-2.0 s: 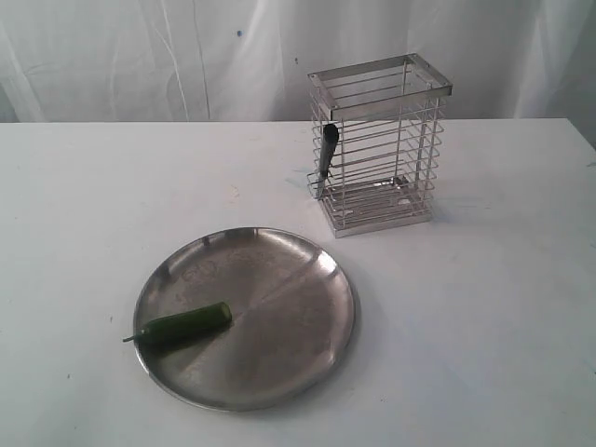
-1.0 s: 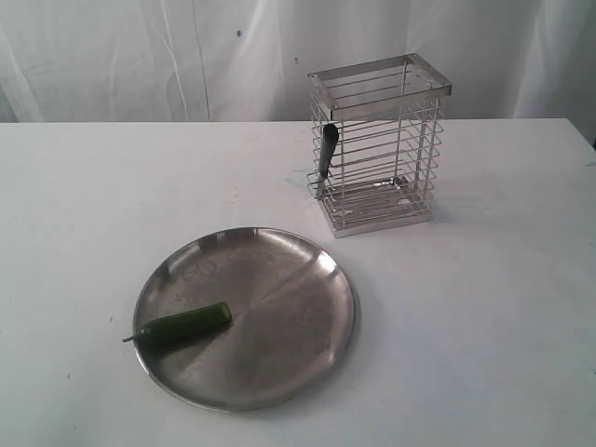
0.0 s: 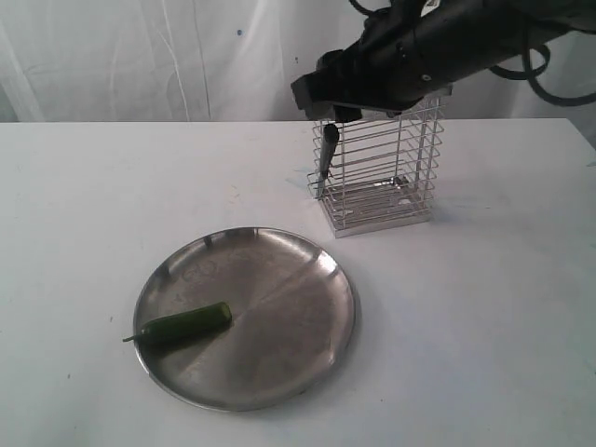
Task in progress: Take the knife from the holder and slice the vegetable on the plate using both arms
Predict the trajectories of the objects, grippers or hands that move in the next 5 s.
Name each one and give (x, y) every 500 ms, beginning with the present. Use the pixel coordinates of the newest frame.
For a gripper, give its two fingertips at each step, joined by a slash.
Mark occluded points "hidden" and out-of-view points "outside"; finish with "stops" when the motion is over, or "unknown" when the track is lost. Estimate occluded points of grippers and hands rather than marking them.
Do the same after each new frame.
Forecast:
black knife: (326, 160) (326, 160) (326, 160) (325, 161) (323, 162) (340, 163) (358, 165) (352, 183) (332, 190) (326, 183) (304, 169)
robot's right gripper: (306, 113)/(347, 104) (298, 147)/(336, 138) (300, 155)/(337, 145) (306, 149)/(328, 144) (323, 136)/(339, 131) (340, 107)/(356, 102) (386, 118)/(405, 112) (378, 163)/(399, 154) (351, 175)/(372, 166) (351, 169)/(372, 160) (318, 167)/(340, 157)

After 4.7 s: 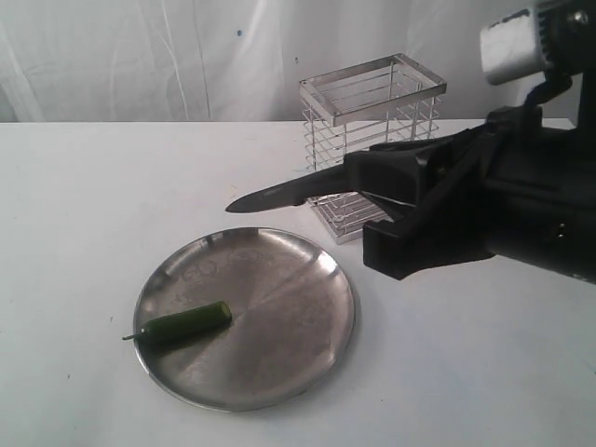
black knife: (324, 183) (291, 159) (258, 134) (256, 150) (247, 177) (239, 195) (233, 208) (227, 220) (283, 283) (250, 337) (227, 341)
robot's left gripper: outside outside (60, 262)/(86, 265) (191, 246)/(194, 246) (211, 197)/(215, 198) (210, 212)/(213, 213) (209, 215)/(213, 216) (204, 238)/(207, 239) (170, 240)/(174, 243) (151, 250)/(179, 271) (149, 258)/(177, 278)
robot's right gripper: (346, 172)/(367, 163) (297, 178)/(319, 168) (283, 118)/(307, 111) (279, 115)/(303, 108) (261, 177)/(284, 168) (276, 260)/(296, 248) (280, 301)/(299, 287) (272, 293)/(292, 281) (326, 346)/(346, 337) (290, 405)/(310, 394) (260, 405)/(280, 395)

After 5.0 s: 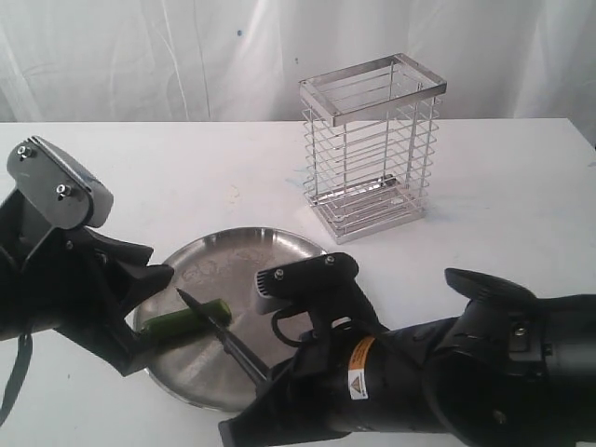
black knife: (227, 341) (242, 275) (254, 246) (253, 242) (272, 242) (292, 258) (278, 294) (267, 319) (262, 315) stops
green cucumber: (183, 325) (184, 324) (185, 323) (187, 323) (199, 332) (215, 343) stops
robot's left gripper: (149, 258)/(177, 278) (166, 295)/(187, 337) (191, 288)/(216, 331) (189, 314)/(205, 351) (191, 311)/(214, 326) (208, 327)/(250, 334) (175, 245)/(218, 254) (163, 264)/(206, 273) stops
robot's right gripper: (260, 405)/(280, 395) (280, 324)/(298, 319) (279, 304)/(298, 299) (280, 305)/(299, 301) (283, 312)/(301, 305) (347, 312)/(362, 300) (334, 328)/(347, 312) (320, 355)/(332, 337) (319, 353)/(330, 335) (315, 346)/(327, 329) (320, 352)/(331, 335)

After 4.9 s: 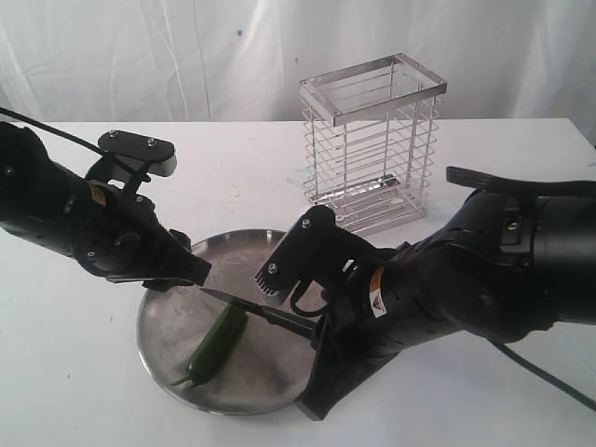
black knife: (264, 313) (264, 316) (264, 317) (264, 317) (264, 317) (269, 320) (275, 326) (275, 328) (274, 334) (274, 337) (281, 344)
green cucumber: (217, 345) (217, 345) (217, 345) (217, 345) (217, 345) (220, 345) (224, 347) (223, 350) (224, 353) (224, 356) (232, 363)
robot's left gripper: (163, 264)/(206, 274) (165, 259)/(208, 268) (185, 276)/(209, 280) (218, 284)/(221, 284) (221, 292)/(224, 293) (229, 278)/(232, 279) (229, 302)/(232, 303) (229, 275)/(233, 276) (229, 283)/(232, 284) (228, 285)/(231, 286) (227, 310)/(230, 312)
robot's right gripper: (319, 351)/(331, 334) (325, 367)/(336, 349) (324, 366)/(335, 349) (324, 366)/(335, 349) (324, 366)/(335, 349) (324, 366)/(335, 349) (330, 372)/(341, 355) (336, 379)/(347, 362) (345, 401)/(355, 384) stops

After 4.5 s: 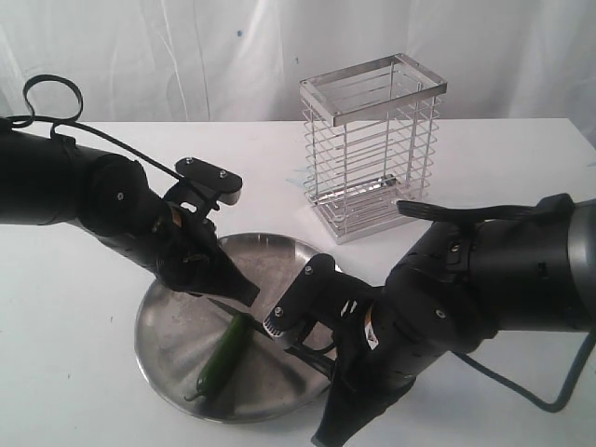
black knife: (274, 337) (281, 344) (289, 351) (288, 351) (273, 341) stops
green cucumber: (224, 356) (232, 363) (239, 369) (244, 373) (242, 372) (244, 374) stops
robot's left gripper: (228, 285)/(231, 286) (227, 310)/(230, 312) (227, 290)/(230, 292) (224, 292)/(227, 294) (223, 294)/(226, 295) (222, 294)/(225, 295) (236, 287)/(239, 288) (239, 308)/(242, 309) (175, 303)/(189, 310) (233, 339)/(267, 360) (230, 365)/(268, 389)
robot's right gripper: (344, 400)/(354, 383) (346, 403)/(356, 386) (373, 419)/(383, 400) (367, 411)/(377, 393) (341, 397)/(352, 380) (349, 403)/(359, 386) stops

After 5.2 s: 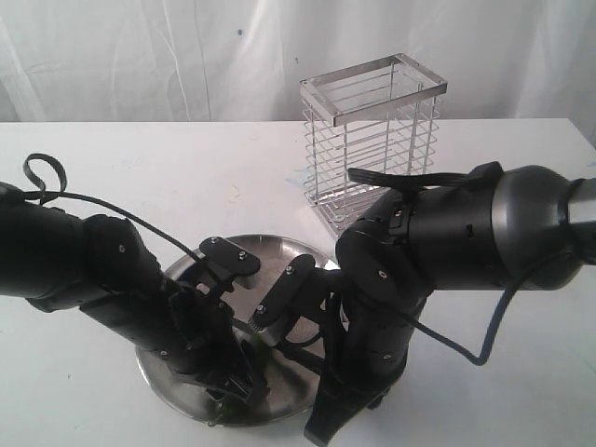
black knife: (273, 343) (273, 341) (273, 338) (269, 334) (266, 329) (263, 332) (260, 338) (258, 343) (257, 342) (264, 346) (286, 356)
green cucumber: (241, 377) (221, 361) (206, 350) (204, 351) (203, 351) (200, 353) (197, 357) (195, 359) (195, 359) (201, 362) (212, 369)
round steel plate: (246, 331) (237, 321) (232, 314) (231, 313) (231, 313) (230, 315) (228, 318) (226, 320) stops
robot's left gripper: (233, 369)/(271, 394) (233, 365)/(266, 385) (194, 341)/(227, 352) (197, 318)/(235, 331) (194, 292)/(232, 306) (194, 287)/(232, 301) (192, 286)/(229, 301) (192, 294)/(226, 309) (202, 299)/(219, 305) (198, 309)/(217, 316) (199, 308)/(218, 315)
robot's right gripper: (349, 403)/(359, 385) (352, 406)/(362, 388) (354, 408)/(364, 390) (358, 409)/(367, 391) (335, 379)/(345, 362) (337, 392)/(347, 374) (333, 399)/(342, 380) (337, 404)/(346, 386) (337, 404)/(346, 385) (345, 409)/(354, 390) (385, 415)/(392, 394)

